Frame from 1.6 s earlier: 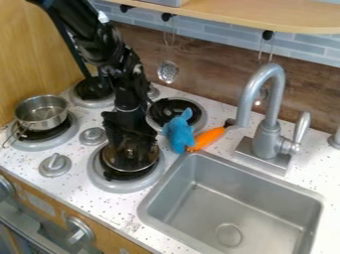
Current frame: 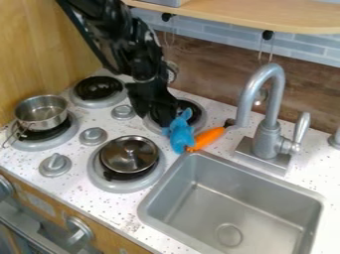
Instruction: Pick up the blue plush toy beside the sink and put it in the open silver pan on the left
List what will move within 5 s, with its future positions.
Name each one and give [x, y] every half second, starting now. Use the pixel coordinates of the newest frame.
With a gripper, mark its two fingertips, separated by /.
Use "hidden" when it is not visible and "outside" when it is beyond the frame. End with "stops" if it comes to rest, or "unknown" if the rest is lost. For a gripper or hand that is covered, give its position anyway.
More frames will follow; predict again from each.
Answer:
blue plush toy: [179, 132] [179, 133] [177, 136] [174, 140] [172, 145] [153, 117] [104, 103] [44, 93] [34, 90] [36, 101] [37, 108]
orange-handled fork: [212, 136] [212, 136] [212, 136] [218, 139] [227, 144] stops
black robot gripper: [142, 117]/[167, 126] [168, 121]/[193, 131] [171, 128]/[195, 137] [167, 134]/[185, 142] [163, 140]/[172, 146] [144, 112]/[154, 118] [94, 98]/[104, 104] [34, 89]/[44, 94] [22, 85]/[36, 90] [20, 92]/[43, 98] [19, 96]/[47, 102]

